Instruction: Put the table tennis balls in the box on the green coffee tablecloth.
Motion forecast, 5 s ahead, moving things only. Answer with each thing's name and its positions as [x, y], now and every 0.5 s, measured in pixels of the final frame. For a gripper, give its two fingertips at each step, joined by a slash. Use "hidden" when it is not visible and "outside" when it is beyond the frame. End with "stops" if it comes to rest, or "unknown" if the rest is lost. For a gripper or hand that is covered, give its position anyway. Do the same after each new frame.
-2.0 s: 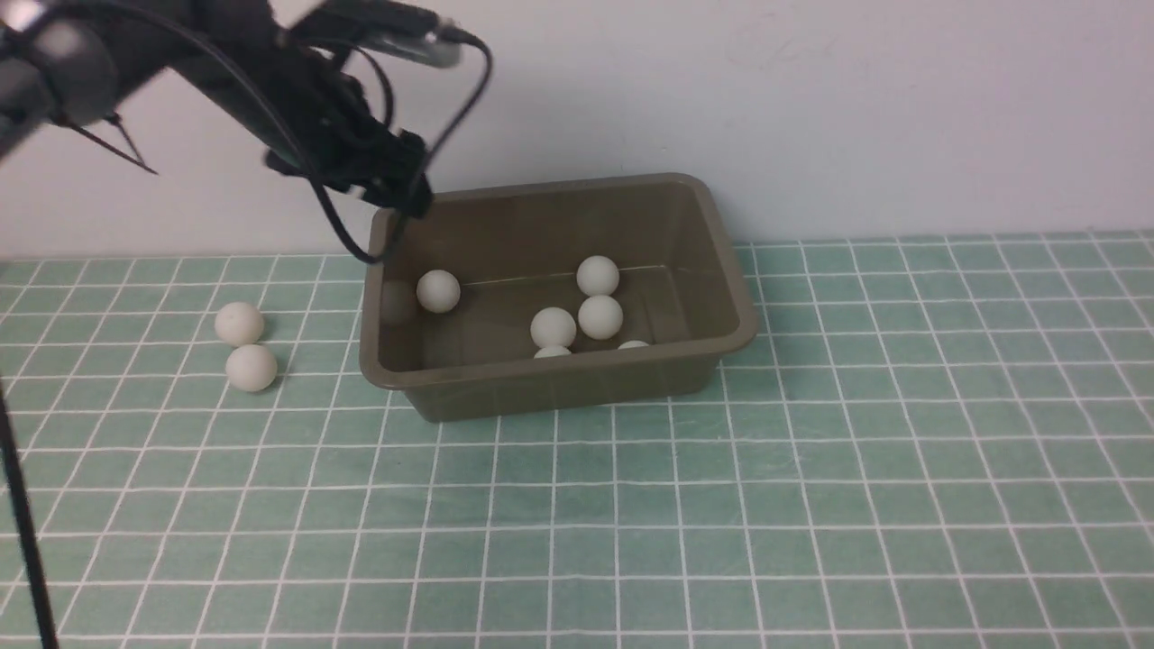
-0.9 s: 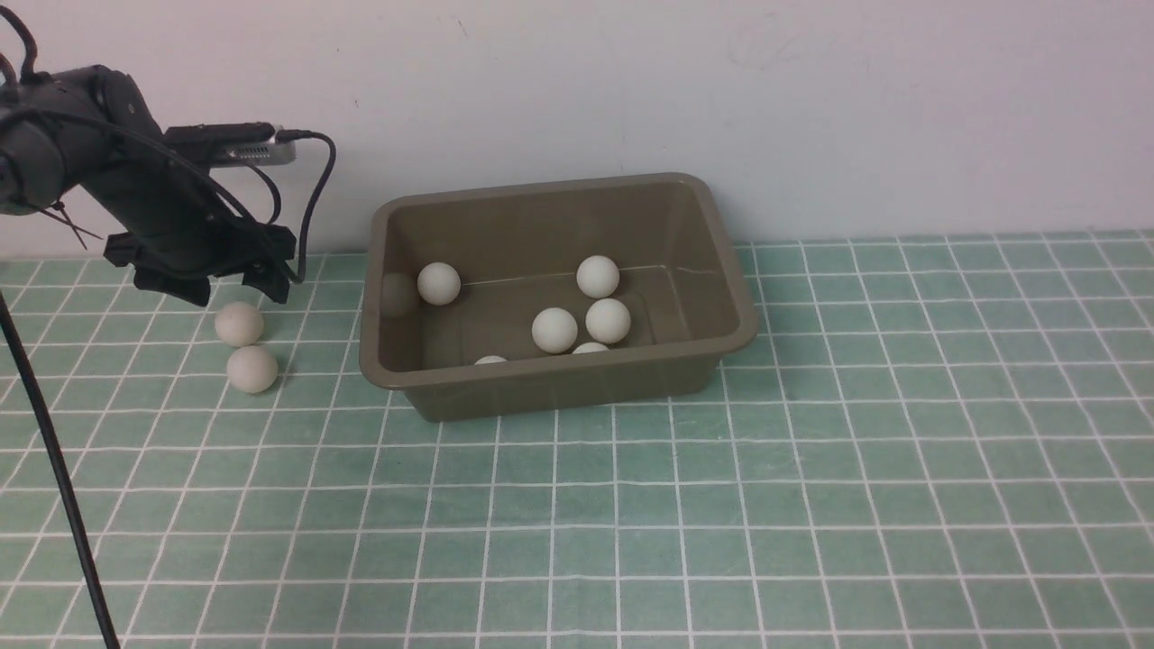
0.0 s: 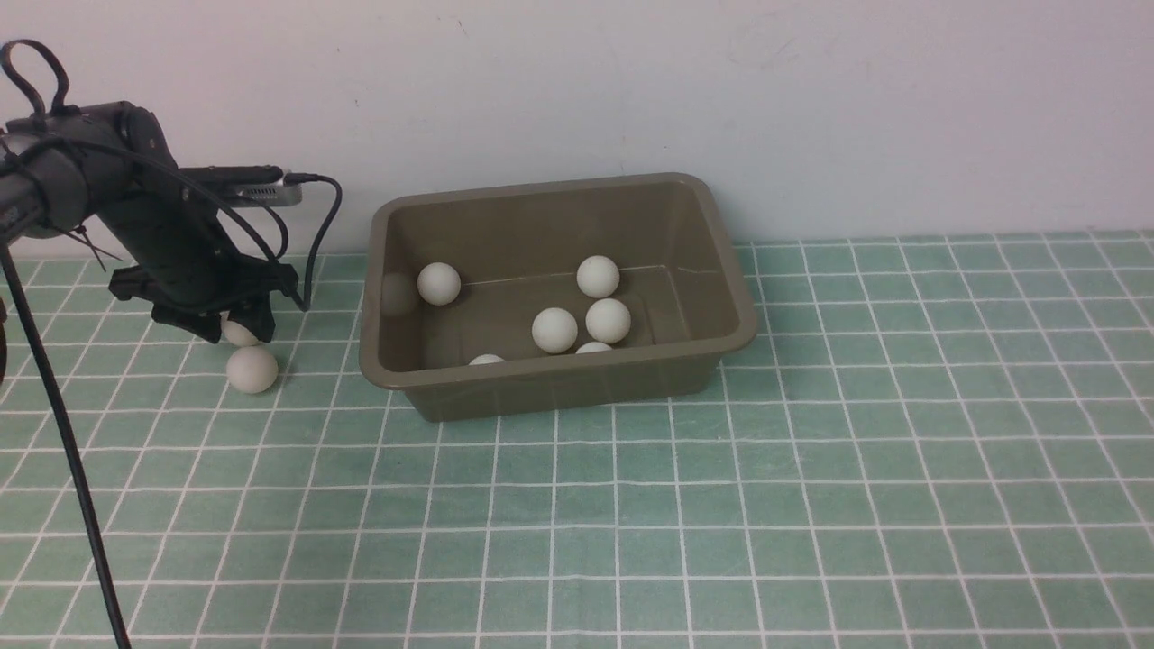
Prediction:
white table tennis ball: [242, 324] [216, 243] [462, 269] [436, 324] [447, 326] [450, 347] [449, 368] hidden hidden hidden hidden
white table tennis ball: [252, 368] [252, 368] [252, 368] [252, 368] [252, 368] [252, 368] [248, 365] [237, 357] [347, 182] hidden [449, 315]
robot's left gripper: [233, 335]/[272, 334] [204, 264]/[247, 262] [460, 267]/[495, 274] [462, 271]/[521, 294] [243, 182]/[313, 193] [210, 358]/[277, 362] [231, 380]/[295, 384] [246, 386]/[288, 388] [328, 126]/[370, 121] [502, 261]/[534, 273] [498, 270]/[545, 289]

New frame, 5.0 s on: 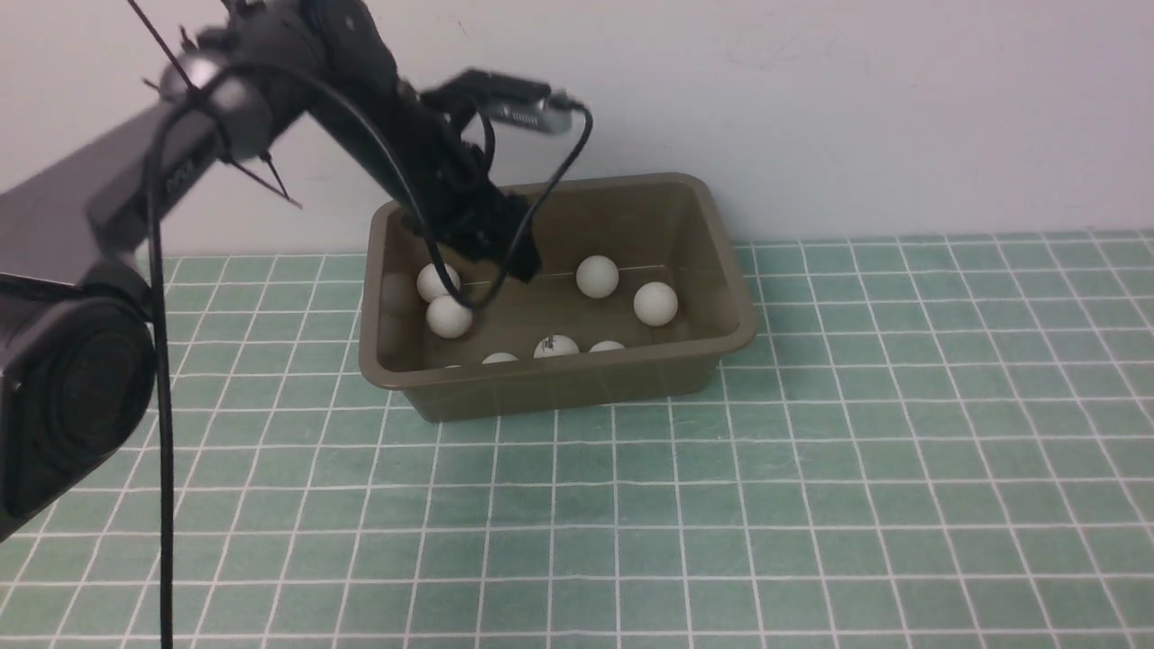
white table tennis ball: [449, 315] [440, 328] [445, 353] stops
robot's left gripper: [498, 270]/[545, 289] [438, 8]/[439, 9] outside outside [17, 304]/[19, 305] outside outside outside stops

